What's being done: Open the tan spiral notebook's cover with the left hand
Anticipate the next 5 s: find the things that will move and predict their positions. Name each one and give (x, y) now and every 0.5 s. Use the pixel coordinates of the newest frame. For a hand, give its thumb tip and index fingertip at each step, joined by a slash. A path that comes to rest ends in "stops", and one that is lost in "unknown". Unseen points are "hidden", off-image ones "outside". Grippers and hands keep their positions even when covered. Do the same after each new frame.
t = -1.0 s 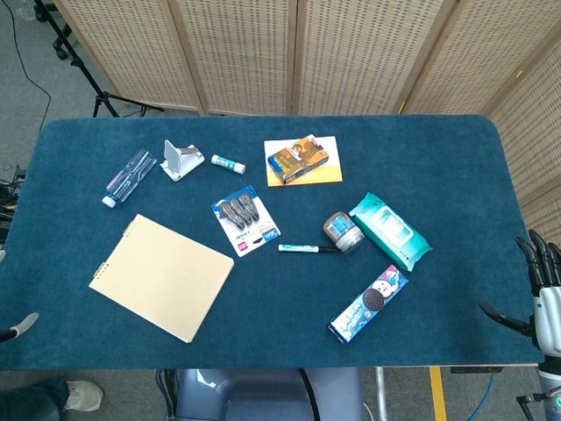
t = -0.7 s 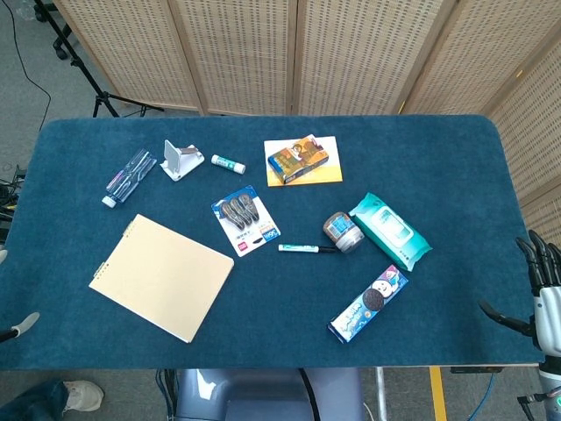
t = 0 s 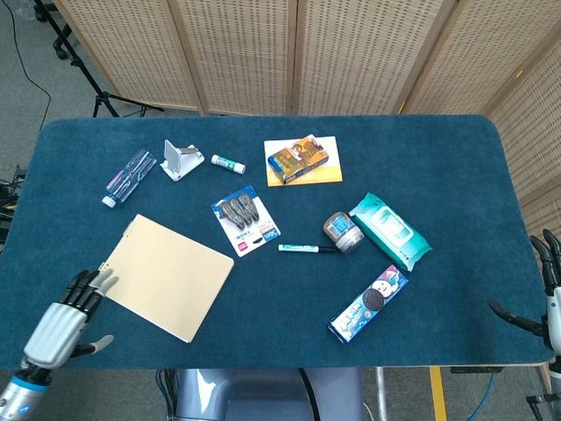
tan spiral notebook: (162, 277) (162, 277) (162, 277) (162, 277) (162, 277) (162, 276) (161, 276) (159, 275) (158, 274) (156, 273) (132, 268)
left robot hand: (111, 338)/(117, 279) (164, 348)/(189, 296) (178, 348)/(207, 303) (183, 350)/(209, 313) (187, 346)/(210, 314) (189, 342)/(208, 316) (188, 339)/(201, 321) (187, 332)/(191, 329) (180, 326)/(184, 321) (147, 296)/(149, 289) (70, 227)/(69, 218)
right robot hand: (489, 302)/(531, 238) (493, 300)/(536, 236) (490, 300)/(531, 236) (490, 300)/(530, 236) (488, 300)/(529, 236) (488, 299)/(529, 235) (488, 299)/(528, 236) (487, 301)/(527, 236) (487, 301)/(525, 236) (486, 302)/(524, 237) (483, 302)/(519, 237)

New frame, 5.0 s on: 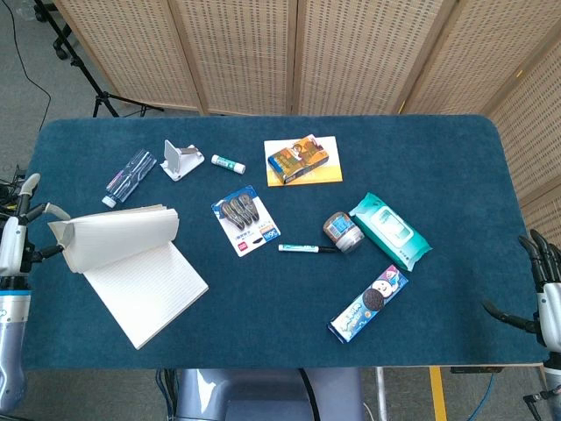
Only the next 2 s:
tan spiral notebook: (132, 268) (106, 243) (98, 232) (104, 239) (108, 239)
left robot hand: (70, 227)/(69, 218) (29, 179)/(26, 171) (5, 169)/(2, 162) (24, 183)/(12, 174) (12, 176)/(2, 168)
right robot hand: (483, 302)/(519, 237) (480, 300)/(515, 236) (477, 298)/(508, 234) (473, 296)/(502, 234) (472, 298)/(501, 235)

